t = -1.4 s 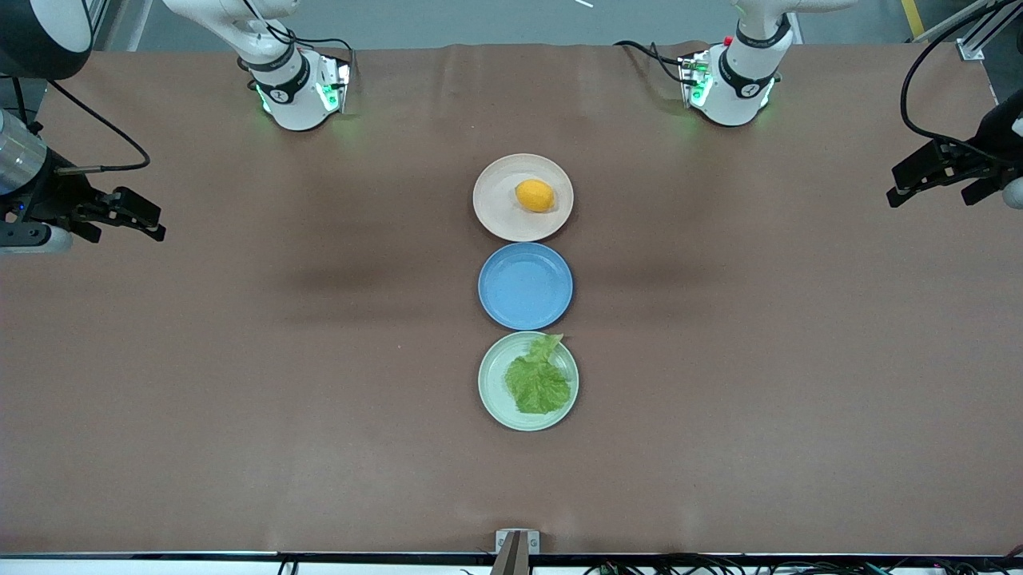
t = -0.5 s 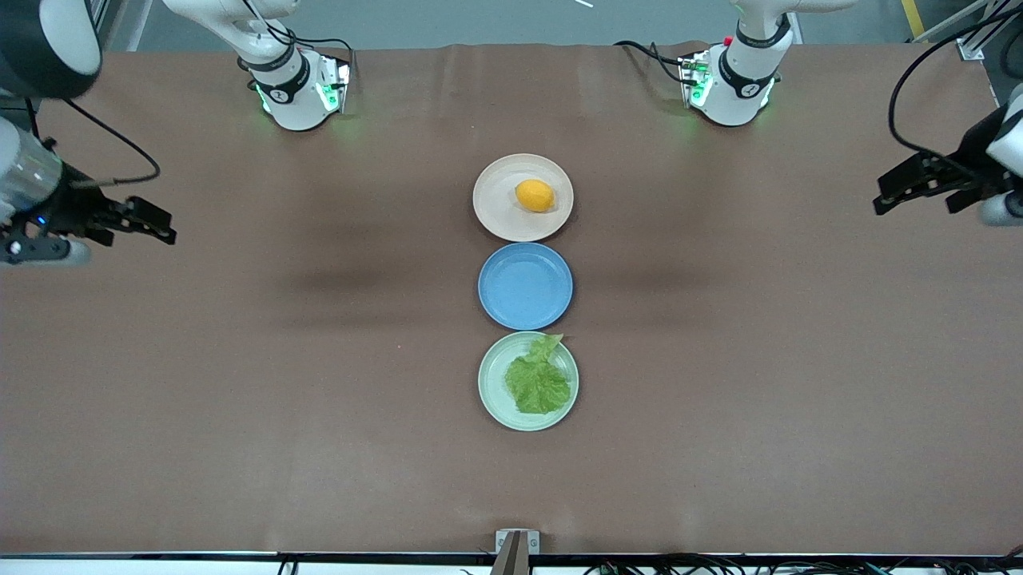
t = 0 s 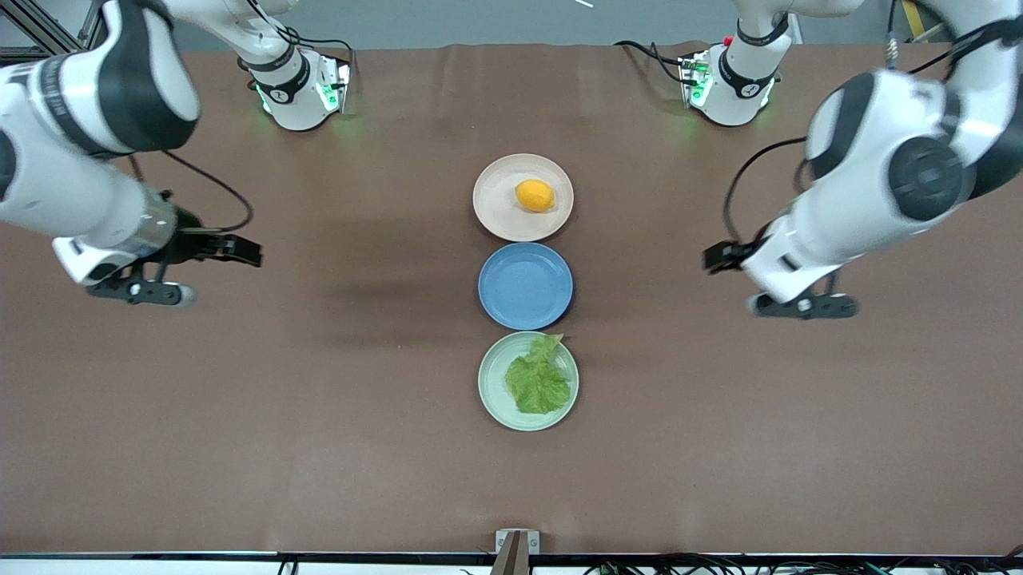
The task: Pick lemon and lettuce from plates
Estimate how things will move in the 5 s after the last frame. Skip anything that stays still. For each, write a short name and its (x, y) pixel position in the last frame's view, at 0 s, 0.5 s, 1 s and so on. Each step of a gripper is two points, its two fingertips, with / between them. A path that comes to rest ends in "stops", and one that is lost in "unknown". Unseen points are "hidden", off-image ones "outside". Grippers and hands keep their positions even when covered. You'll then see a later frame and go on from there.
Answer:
green lettuce leaf: (539, 379) (539, 379) (539, 379) (539, 379) (539, 379) (539, 380) (542, 380) (593, 368) (645, 355) (692, 336) (709, 315)
robot's left gripper: (711, 270)/(767, 271) (596, 330)/(642, 316) (550, 374)/(584, 352) (537, 384)/(569, 363) (532, 379)/(556, 364) (536, 376)/(551, 367) (544, 374)/(545, 373) (561, 387)/(561, 386) (641, 371)/(642, 370) (694, 340)/(695, 339) (713, 312)/(714, 312)
robot's right gripper: (207, 255)/(259, 261) (314, 211)/(356, 240) (314, 211)/(356, 240) (333, 202)/(371, 237) (335, 210)/(368, 248) (334, 225)/(355, 269) (444, 194)/(454, 238) (503, 184)/(500, 225) (528, 181)/(522, 219) (535, 178)/(530, 215) (537, 178)/(532, 213)

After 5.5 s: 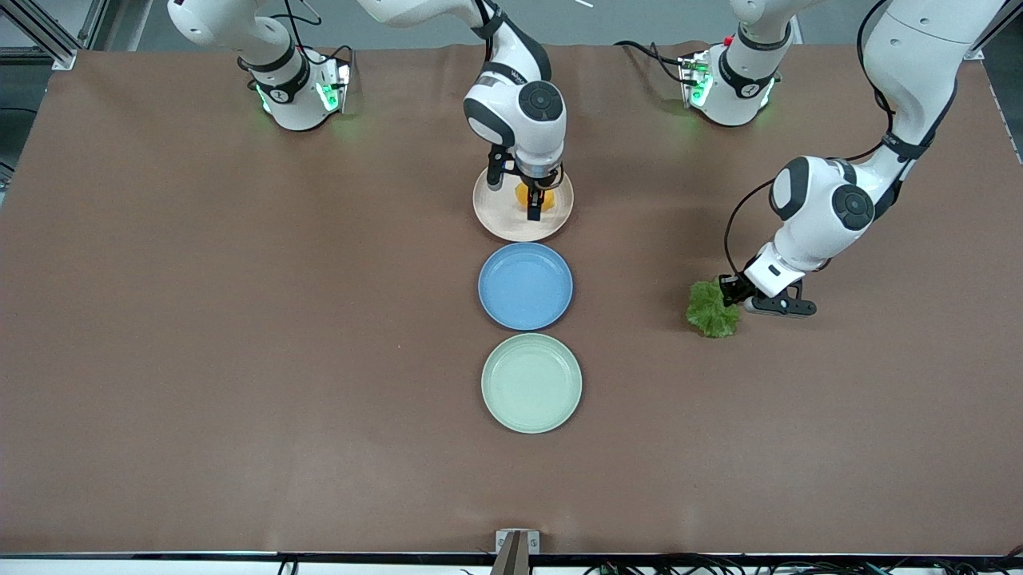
yellow lemon: (535, 195) (515, 195) (495, 195) (484, 195) (484, 195) (478, 205) (461, 235) (397, 273) (292, 307) (266, 320) (277, 322)
robot's left gripper: (727, 304)/(729, 304) (732, 298)/(752, 300) (803, 266)/(856, 268) (871, 241)/(934, 239) (896, 228)/(963, 225) (898, 219)/(966, 215) stops
robot's right gripper: (539, 180)/(534, 215) (538, 186)/(537, 211) (521, 182)/(529, 210) (499, 180)/(513, 207) (499, 180)/(513, 207) (482, 181)/(501, 207) (453, 228)/(474, 250) (405, 254)/(432, 270) (259, 306)/(291, 311) (254, 317)/(284, 315) (265, 322)/(293, 319)

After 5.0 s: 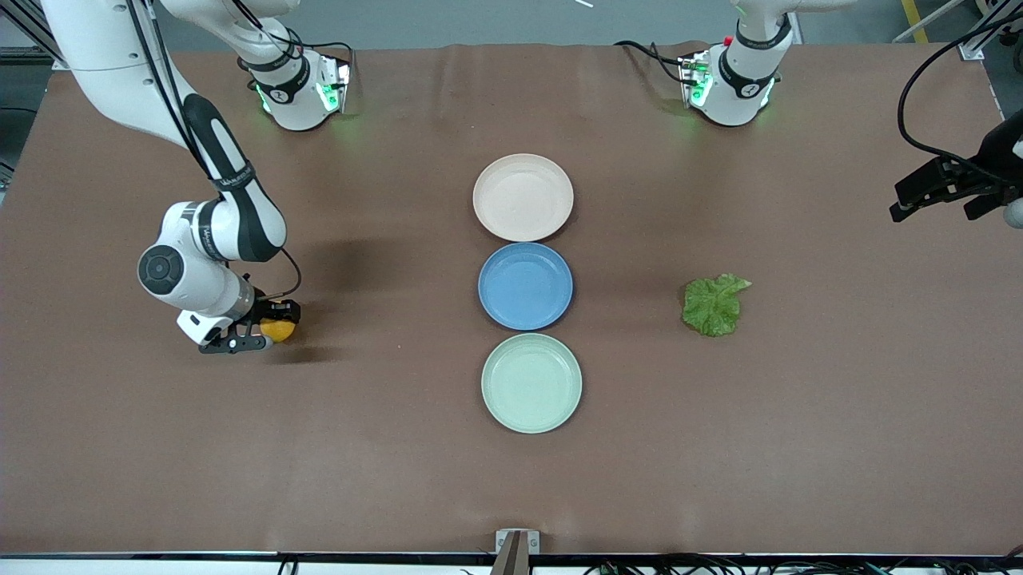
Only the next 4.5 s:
robot's right gripper: (265, 322)/(294, 319) (257, 325)/(297, 321) (198, 314)/(245, 310) (118, 296)/(176, 293) (105, 299)/(166, 296) (121, 288)/(180, 292) (93, 292)/(151, 289) (92, 261)/(151, 256) (95, 225)/(154, 220) (92, 216)/(152, 211)

